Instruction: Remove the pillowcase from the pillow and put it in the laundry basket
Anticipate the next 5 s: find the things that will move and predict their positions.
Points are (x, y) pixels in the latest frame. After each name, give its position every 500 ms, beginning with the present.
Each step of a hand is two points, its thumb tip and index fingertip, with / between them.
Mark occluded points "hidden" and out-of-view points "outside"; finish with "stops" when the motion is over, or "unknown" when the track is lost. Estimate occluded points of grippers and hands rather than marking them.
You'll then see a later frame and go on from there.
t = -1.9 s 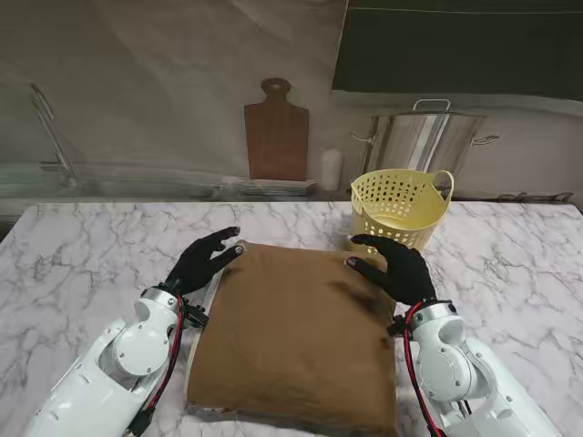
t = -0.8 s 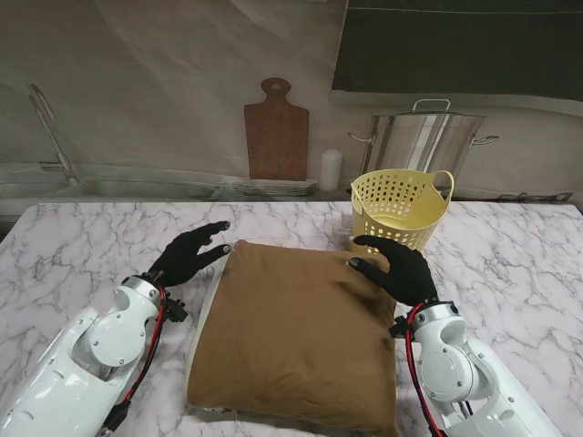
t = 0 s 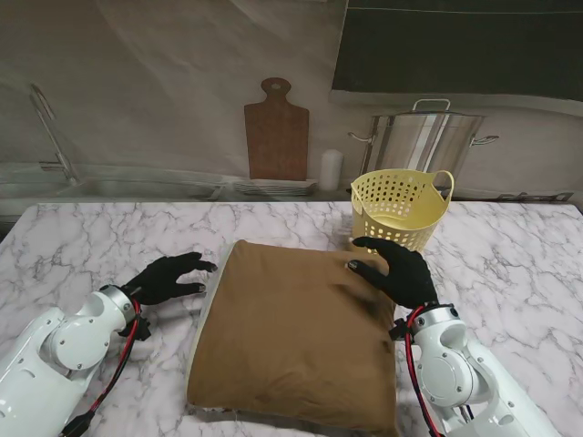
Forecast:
brown pillowcase: (297, 334) (298, 333) (301, 333) (305, 334) (309, 338) (312, 341) (315, 343) (319, 353) (321, 358) stops
white pillow: (294, 334) (295, 333) (298, 333) (299, 334) (301, 337) (302, 340) (303, 342) (308, 351) (310, 357) stops
left robot hand: (204, 289)/(216, 269) (215, 295)/(224, 269) (220, 292)/(230, 265) (229, 295)/(242, 265) (240, 305)/(254, 275) (245, 316)/(261, 291) (249, 323)/(268, 297) (253, 333)/(273, 305) (254, 339)/(276, 311) stops
right robot hand: (348, 265)/(353, 241) (347, 266)/(351, 242) (346, 267)/(350, 243) (344, 268)/(348, 244) (340, 270)/(345, 246) (332, 275)/(334, 249) (321, 305)/(316, 252) (312, 303)/(300, 262) (327, 299)/(320, 282) (318, 310)/(317, 271) (320, 317)/(320, 270)

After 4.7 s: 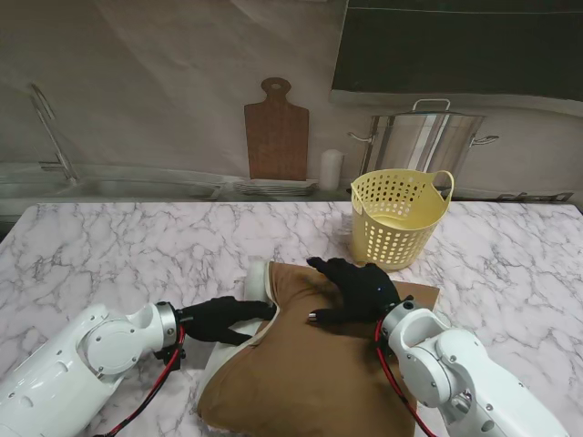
brown pillowcase: (321, 359) (325, 363) (329, 367) (333, 370) (334, 370) (327, 367) (323, 367) (322, 368) (320, 370) (322, 375) (324, 380)
white pillow: (310, 357) (313, 360) (317, 364) (320, 366) (319, 366) (314, 364) (310, 364) (308, 365) (305, 367) (307, 371) (309, 374)
left robot hand: (251, 340)/(275, 312) (249, 343)/(274, 315) (246, 347)/(273, 319) (245, 349)/(273, 322) (244, 349)/(272, 321) (244, 341)/(270, 310) (253, 338)/(278, 307) (265, 344)/(291, 316) (256, 352)/(287, 325) (254, 354)/(290, 330) (251, 356)/(288, 335)
right robot hand: (310, 317)/(308, 261) (327, 317)/(328, 276) (345, 317)/(349, 291) (367, 318)/(370, 304) (377, 319)/(376, 311) (358, 315)/(356, 306) (344, 312)/(343, 297) (329, 311)/(330, 288) (311, 324)/(310, 283) (330, 326)/(333, 307) (356, 336)/(361, 321)

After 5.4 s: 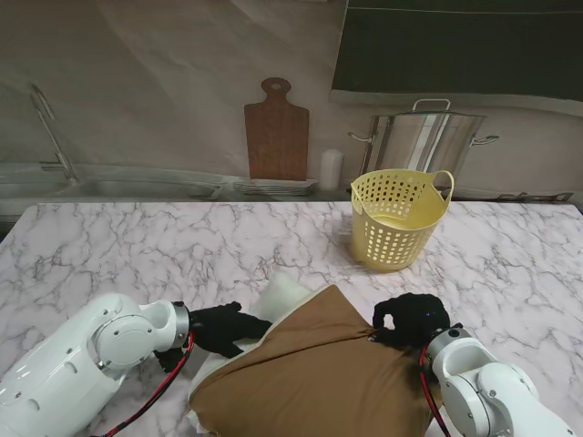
brown pillowcase: (325, 380) (327, 379) (322, 375) (322, 374) (325, 371) (332, 363) (335, 362) (336, 362) (336, 362) (338, 363) (345, 364)
white pillow: (310, 374) (310, 374) (308, 372) (308, 372) (311, 369) (317, 362) (318, 361) (318, 361) (319, 361) stops
left robot hand: (244, 354)/(280, 330) (242, 354)/(280, 330) (242, 353)/(279, 330) (248, 345)/(282, 323) (247, 344)/(278, 320) (246, 348)/(273, 319) (253, 355)/(278, 325) (260, 367)/(279, 336) (268, 361)/(285, 333) (270, 355)/(290, 332) (265, 354)/(291, 334)
right robot hand: (371, 338)/(376, 326) (384, 333)/(386, 325) (366, 314)/(371, 295) (324, 361)/(313, 295) (338, 362)/(327, 322) (343, 338)/(333, 306) (343, 333)/(337, 302) (341, 328)/(342, 298) (328, 353)/(324, 328) (329, 363)/(328, 347) (342, 367)/(344, 353)

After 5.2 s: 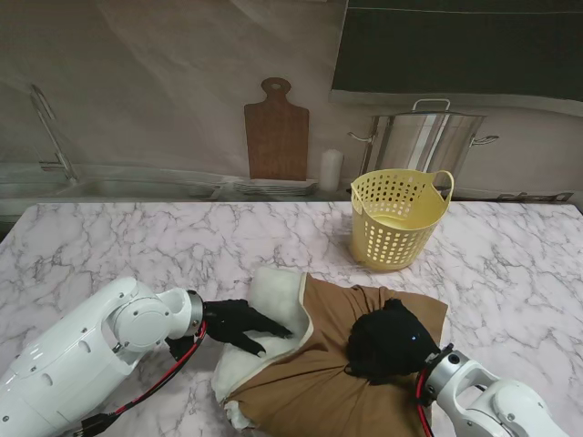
brown pillowcase: (347, 364) (346, 364) (345, 364) (341, 363) (335, 361) (340, 362) (348, 363) (353, 362) (354, 360) (350, 352) (349, 346)
white pillow: (324, 360) (324, 359) (323, 359) (322, 360) (322, 360) (323, 360) (326, 359) (327, 357) (327, 353) (324, 344) (325, 336)
left robot hand: (263, 353)/(291, 335) (262, 358)/(289, 334) (261, 368)/(289, 339) (261, 375)/(291, 347) (263, 363)/(294, 337) (274, 356)/(298, 334) (277, 355)/(300, 335) (273, 349)/(298, 330) (259, 336)/(280, 313) (250, 321)/(267, 295) (270, 328)/(284, 310)
right robot hand: (347, 369)/(350, 355) (344, 366)/(344, 350) (341, 363)/(340, 346) (334, 357)/(333, 340) (314, 366)/(305, 337) (305, 389)/(296, 361) (311, 392)/(312, 373) (321, 387)/(314, 365) (324, 374)/(308, 353) (316, 355)/(301, 339) (315, 342)/(301, 327)

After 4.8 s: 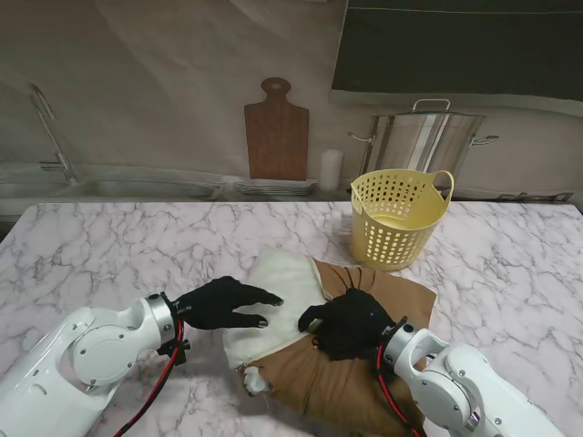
left robot hand: (266, 323)/(281, 302) (275, 335)/(289, 321) (278, 337)/(292, 326) (277, 334)/(294, 326) (278, 333)/(291, 323) (279, 332)/(293, 325) (280, 330)/(293, 322) (280, 330)/(294, 323) (269, 329)/(284, 318) (257, 313)/(269, 293) (282, 330)/(295, 308)
right robot hand: (315, 343)/(302, 328) (315, 345)/(302, 331) (316, 365)/(301, 352) (293, 381)/(271, 330) (290, 381)/(279, 364) (308, 382)/(293, 377) (297, 386)/(282, 392) (313, 389)/(307, 396) (315, 397)/(304, 384) (308, 394)/(294, 375) (303, 387)/(291, 362)

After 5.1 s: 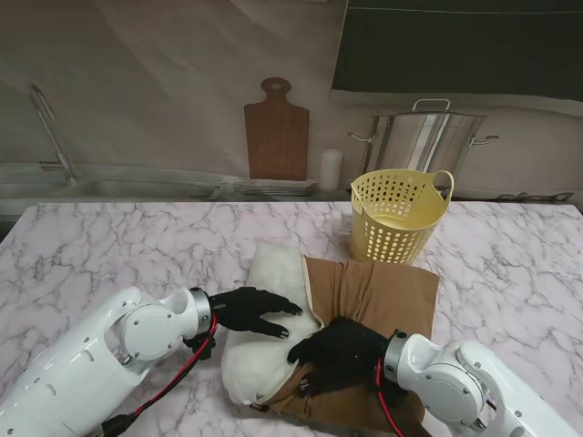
brown pillowcase: (354, 346) (355, 346) (353, 345) (355, 347) (364, 349) (368, 347) (364, 342) (348, 330) (344, 335) (343, 338) (338, 351)
white pillow: (325, 338) (324, 338) (323, 338) (323, 339) (329, 337) (330, 336) (327, 335) (319, 330) (316, 333) (315, 336) (312, 345)
left robot hand: (287, 334)/(301, 311) (274, 347)/(299, 315) (272, 348)/(297, 315) (271, 350)/(297, 316) (271, 347)/(298, 317) (269, 346)/(296, 316) (263, 347)/(289, 315) (247, 352)/(276, 314) (244, 356)/(276, 316) (240, 362)/(272, 320) (237, 364)/(272, 322)
right robot hand: (302, 386)/(291, 360) (309, 370)/(298, 357) (301, 358)/(286, 330) (300, 380)/(297, 367) (335, 374)/(341, 367) (345, 369)/(347, 359) (339, 354)/(335, 338) (315, 310)/(307, 278) (332, 262)/(332, 239) (316, 283)/(308, 239) (329, 315)/(323, 259)

